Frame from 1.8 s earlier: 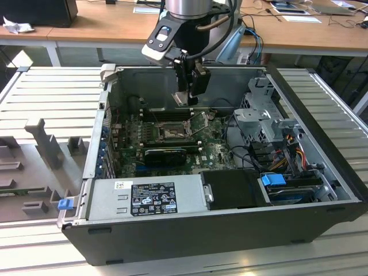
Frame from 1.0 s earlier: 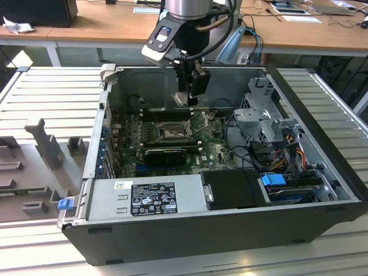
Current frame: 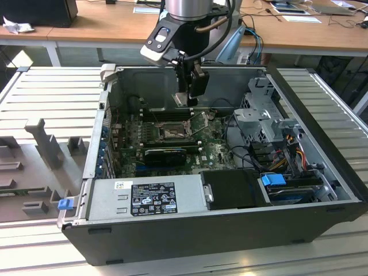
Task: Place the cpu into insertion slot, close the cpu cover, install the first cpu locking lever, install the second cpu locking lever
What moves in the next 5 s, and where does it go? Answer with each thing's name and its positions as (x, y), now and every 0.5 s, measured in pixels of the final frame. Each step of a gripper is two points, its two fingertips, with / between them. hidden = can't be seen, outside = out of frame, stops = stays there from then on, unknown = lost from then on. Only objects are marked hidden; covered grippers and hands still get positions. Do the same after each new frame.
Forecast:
square silver CPU: (184, 99) (184, 99) (184, 100) (183, 101) (184, 101) (184, 102) (184, 102) (184, 103) (184, 104) (184, 106) (184, 108)
gripper: (191, 106)/(184, 94) (191, 107)/(184, 95) (191, 107)/(184, 95) (191, 108)/(185, 96) (190, 108)/(185, 96) (190, 109)/(185, 96) (190, 109)/(185, 97) (190, 110)/(185, 98) (189, 112)/(186, 99) (189, 113)/(185, 101) (189, 115)/(185, 102)

